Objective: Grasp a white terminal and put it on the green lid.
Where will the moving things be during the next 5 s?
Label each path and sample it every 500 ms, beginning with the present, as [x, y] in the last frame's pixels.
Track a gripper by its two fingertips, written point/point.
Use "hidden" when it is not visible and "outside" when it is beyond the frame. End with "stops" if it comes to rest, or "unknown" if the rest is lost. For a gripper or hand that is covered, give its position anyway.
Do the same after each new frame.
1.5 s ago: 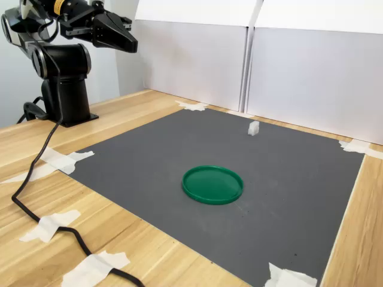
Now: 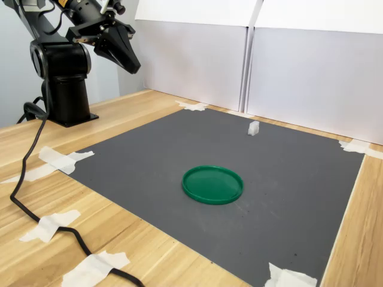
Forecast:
white terminal block: [254, 128] [254, 128] [254, 128] [254, 128] [254, 128] [254, 128] [254, 128] [254, 128] [253, 128] [256, 122] [259, 100]
gripper: [136, 72]/[136, 72] [158, 55]/[158, 55] [189, 46]/[190, 46] [205, 66]/[222, 67] [240, 67]/[264, 73] [241, 94]/[264, 104] [244, 108]/[265, 119] [241, 122]/[262, 134] [244, 128]/[260, 138] [251, 131]/[255, 133] [274, 95]/[278, 96]

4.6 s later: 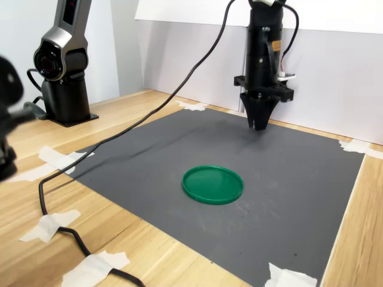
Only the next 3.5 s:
white terminal block: [256, 120] [260, 95] [222, 113] [211, 151] [212, 163] [203, 175] [199, 179] [199, 179]
gripper: [255, 127]/[259, 129] [268, 94]/[272, 95] [214, 121]/[214, 124] [207, 158]/[208, 161] [205, 169]/[207, 173] [201, 162]/[207, 185] [233, 54]/[238, 51] outside

